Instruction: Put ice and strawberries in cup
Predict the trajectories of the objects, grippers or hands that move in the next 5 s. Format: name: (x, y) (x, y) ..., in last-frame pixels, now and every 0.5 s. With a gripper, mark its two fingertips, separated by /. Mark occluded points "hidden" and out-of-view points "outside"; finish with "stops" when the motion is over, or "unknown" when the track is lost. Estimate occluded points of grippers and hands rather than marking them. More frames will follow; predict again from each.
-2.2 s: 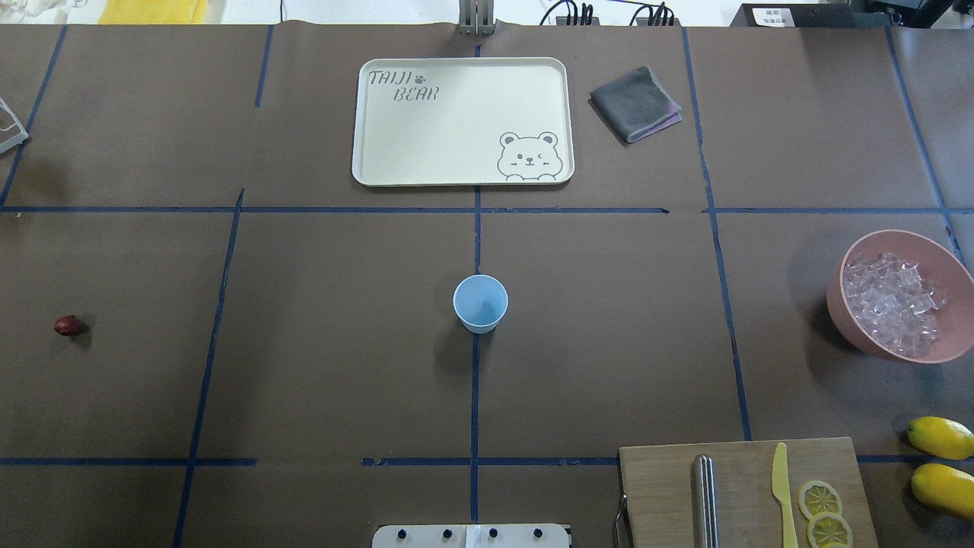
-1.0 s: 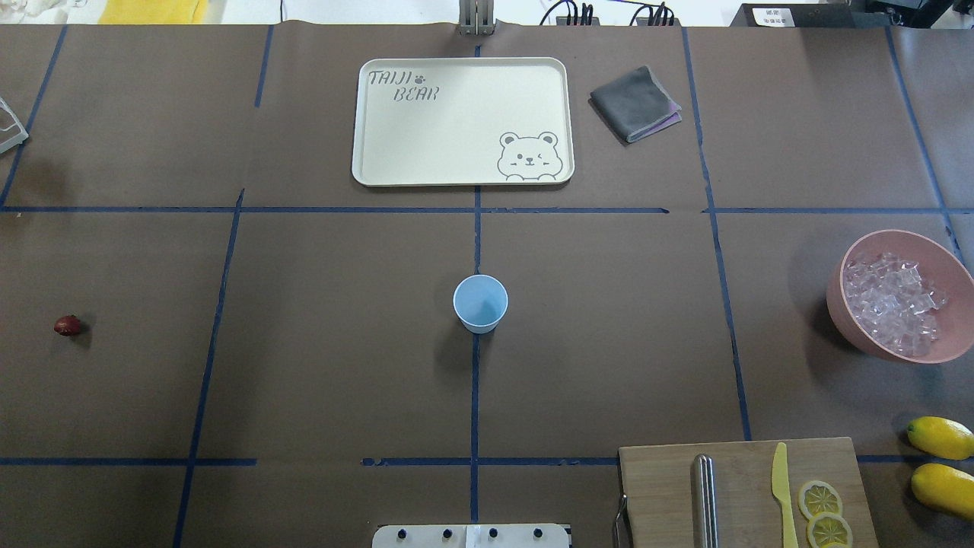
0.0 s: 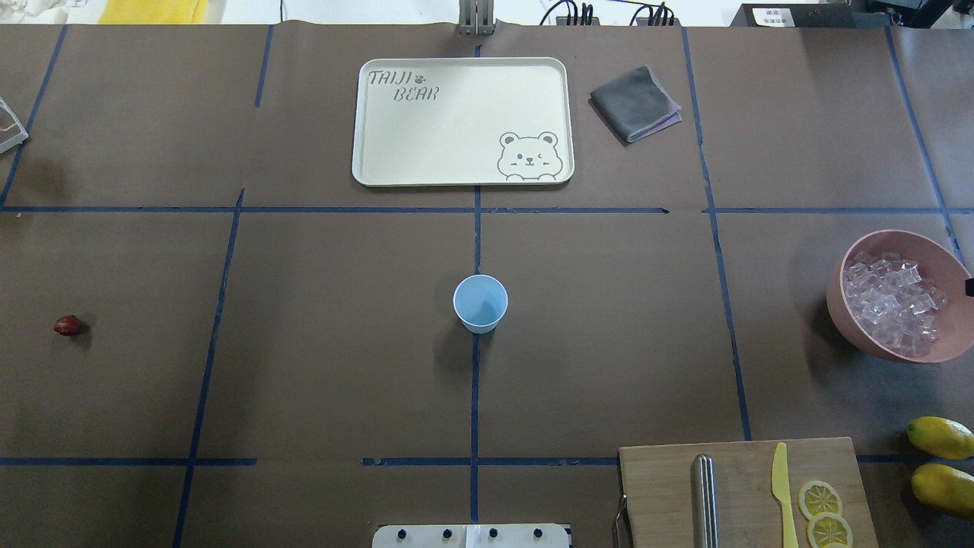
clear ice cube: (883, 312) (883, 312) (883, 312) (883, 312) (883, 312) (883, 312) (883, 312) (877, 299) (822, 263) (658, 278) (528, 297)
robot's right gripper: (970, 290)/outside (895, 286)/(950, 316) (862, 277)/(910, 312) (861, 284)/(906, 318) (861, 293)/(904, 324) (866, 296)/(902, 322) (876, 305)/(889, 315) (868, 293)/(881, 302) (771, 254)/(785, 264) (607, 269)/(621, 277) (518, 295)/(532, 302)

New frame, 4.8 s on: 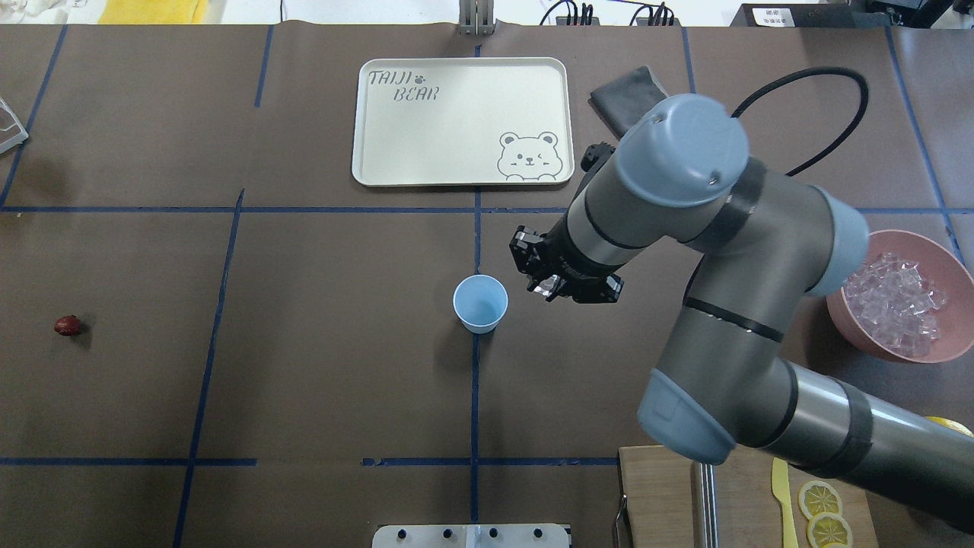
clear ice cube: (542, 289) (502, 299) (480, 298) (478, 312) stops
robot's right gripper: (535, 285)/(549, 293) (492, 299)/(506, 306) (474, 287)/(487, 294) (455, 275)/(503, 301) (458, 262)/(514, 295) (582, 213)/(640, 253) (715, 220)/(780, 246) (863, 250)/(934, 253) (920, 268)/outside (896, 278)/(956, 266) (886, 296)/(945, 283)

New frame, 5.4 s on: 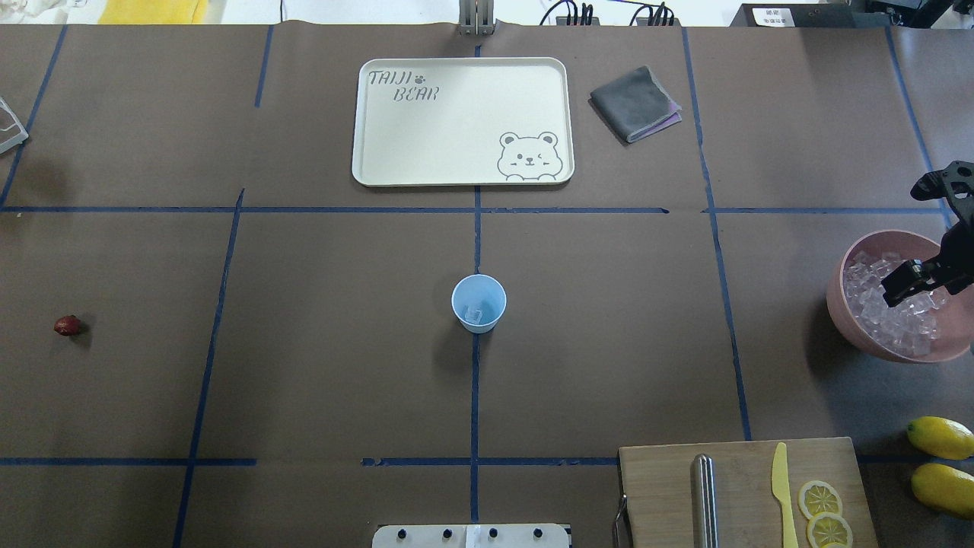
clear ice cube: (918, 309) (918, 309) (918, 309) (919, 309) (920, 308) (897, 297) (795, 284) (622, 276) (513, 283) (488, 296) (479, 309)
robot's right gripper: (888, 301)/(944, 290) (895, 308)/(946, 299) (900, 313)/(944, 304) (904, 313)/(934, 307) (908, 309)/(922, 306) (907, 311)/(921, 308) (798, 266)/(812, 266) (597, 266)/(612, 270) (500, 282)/(515, 287) (477, 294)/(492, 299) (457, 286)/(504, 305)

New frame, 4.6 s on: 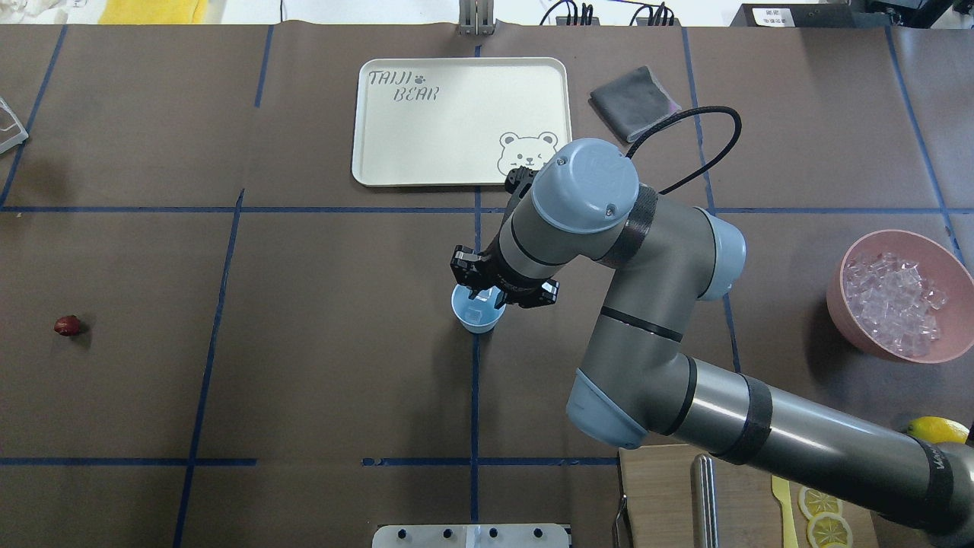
robot's right gripper: (474, 293)/(494, 301) (455, 284)/(507, 306) (479, 267)/(530, 290) (626, 229)/(681, 249) (766, 245)/(825, 245) (845, 260)/(902, 242) (873, 270)/(927, 244) (880, 279)/(932, 254) (883, 282)/(930, 260) (882, 283)/(924, 264) (883, 287)/(922, 268)

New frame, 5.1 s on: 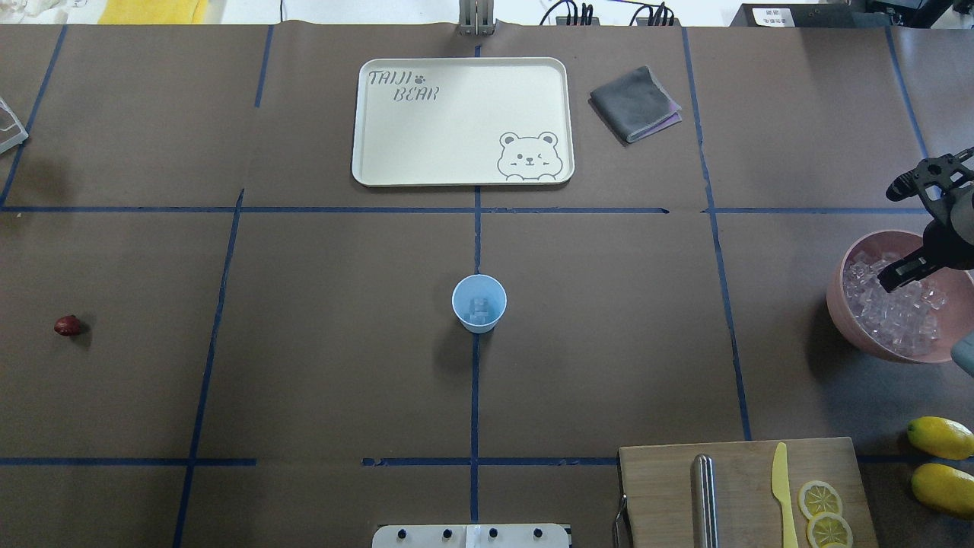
clear ice cube: (903, 286) (903, 286) (905, 284) (861, 271) (755, 259) (606, 274) (524, 283) (483, 284) (473, 292) (470, 302) (469, 309)
robot's right gripper: (883, 287)/(922, 269) (893, 282)/(905, 276) (893, 280)/(906, 274) (867, 268)/(882, 264) (713, 253)/(728, 256) (578, 268)/(592, 276) (488, 264)/(499, 274) (470, 271)/(482, 281) (472, 275)/(490, 290) (516, 248)/(548, 278) (702, 224)/(760, 265)

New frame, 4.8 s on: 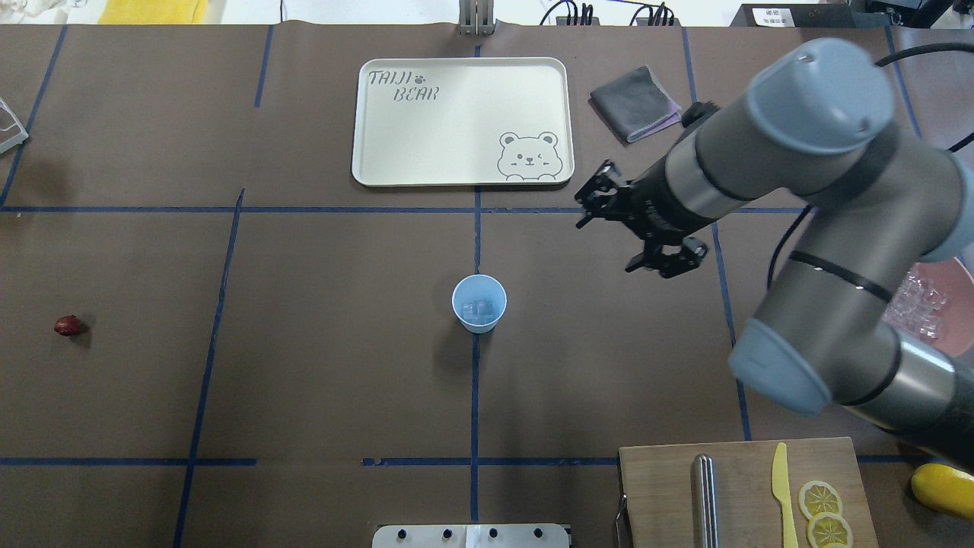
robot's right gripper: (636, 220)/(689, 263) (871, 250)/(938, 277) outside outside outside outside outside outside outside stops

